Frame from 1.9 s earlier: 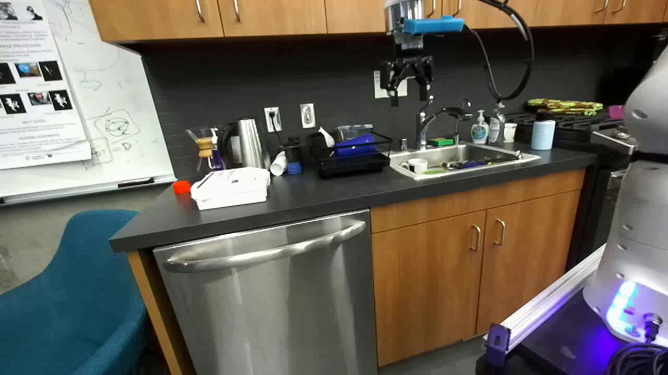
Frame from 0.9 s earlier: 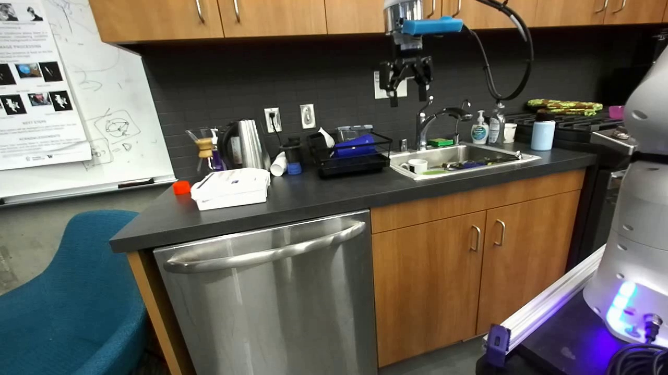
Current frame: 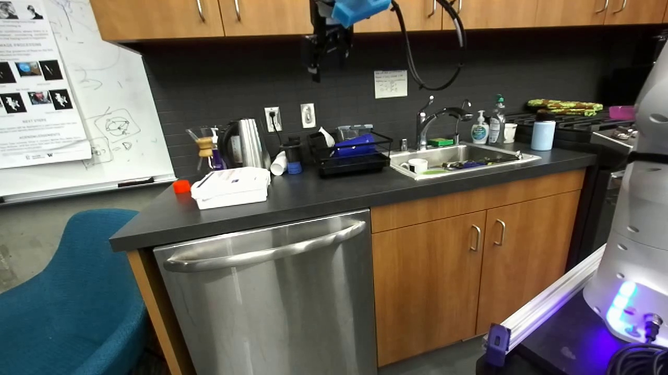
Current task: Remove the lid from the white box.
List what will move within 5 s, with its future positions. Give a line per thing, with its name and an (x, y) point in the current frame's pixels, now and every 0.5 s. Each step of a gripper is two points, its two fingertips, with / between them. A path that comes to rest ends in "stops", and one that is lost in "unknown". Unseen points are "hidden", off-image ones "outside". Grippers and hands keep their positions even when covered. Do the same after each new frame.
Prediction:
gripper: (340, 71)/(317, 84) (300, 86)/(276, 101) (275, 102)/(248, 119) (270, 100)/(238, 112) (264, 102)/(230, 108) (262, 112)/(230, 116) (277, 129)/(249, 135) (284, 135)/(257, 143) (287, 142)/(261, 150) (288, 145)/(261, 148) (285, 151)/(257, 155)

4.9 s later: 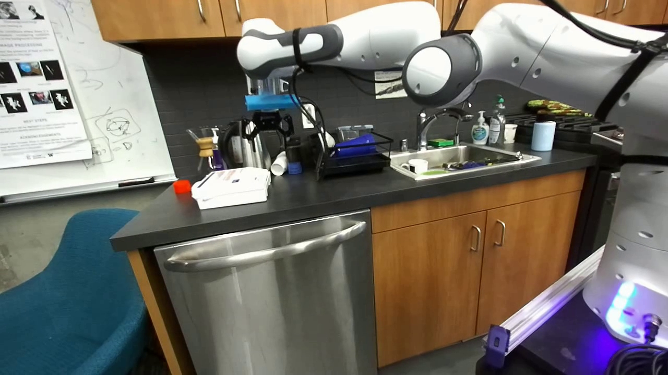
gripper: (284, 149)/(256, 151) (289, 158)/(261, 164) (286, 156)/(258, 160) (273, 152)/(245, 155) (277, 158)/(250, 162) (283, 161)/(257, 166) (283, 166)/(257, 171) (283, 166)/(257, 169) (280, 166)/(254, 169) (285, 167)/(260, 172) (284, 168)/(259, 173)

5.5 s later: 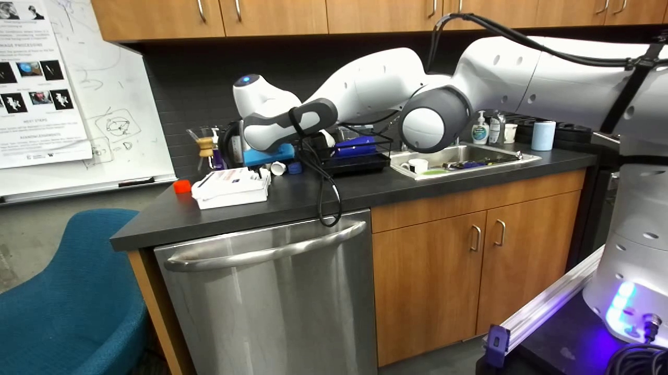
white box lid: (231, 181) (231, 181) (231, 181) (231, 182) (231, 182) (233, 182) (234, 182) (233, 182) (232, 181) (225, 175) (219, 168)
gripper: (287, 172)/(262, 177) (285, 174)/(260, 177) (286, 176)/(260, 178) (283, 179)/(258, 180) (281, 180)/(256, 182) (271, 181)/(260, 181) (271, 182)/(265, 183) (270, 182)/(264, 182) (268, 180)/(262, 180) (266, 178)/(260, 178) (255, 163)/(249, 163)

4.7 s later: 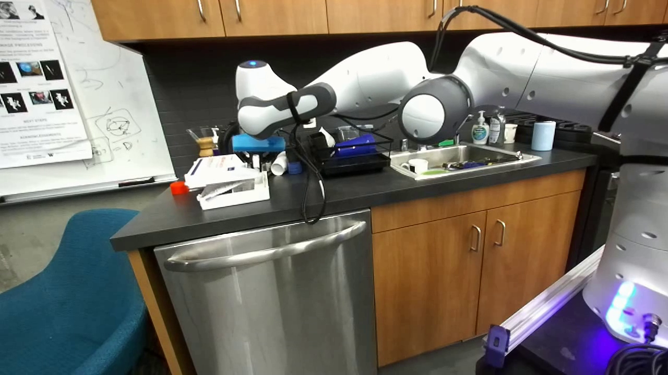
white box lid: (220, 171) (218, 166) (222, 163) (232, 162) (251, 151) (259, 150) (260, 154) (261, 158) (261, 161) (270, 172) (277, 180)
gripper: (260, 171)/(253, 171) (255, 162)/(248, 162) (260, 162)/(253, 162) (269, 160)/(263, 161) (285, 146)/(280, 147) (297, 145)/(291, 146) (286, 148)/(280, 149) (287, 148)/(281, 149) (299, 153)/(293, 155) (310, 168)/(304, 171) (313, 182)/(308, 184)

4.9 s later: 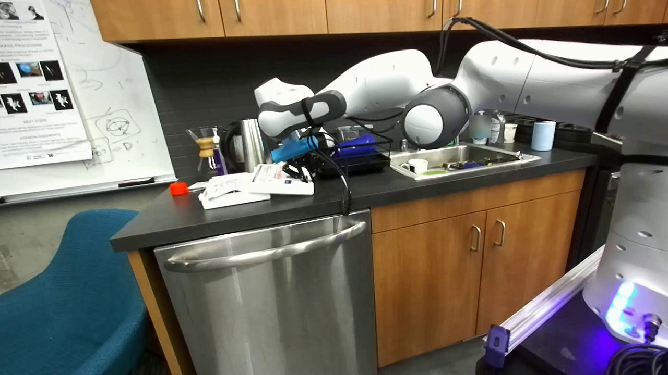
gripper: (314, 183)/(308, 185) (309, 179)/(303, 181) (305, 177)/(300, 178) (302, 175)/(297, 176) (303, 176)/(297, 177) (305, 177)/(300, 179) (313, 180)/(307, 182) (318, 180)/(313, 182) (321, 178)/(310, 182) (309, 170)/(290, 174) (298, 154)/(274, 158)

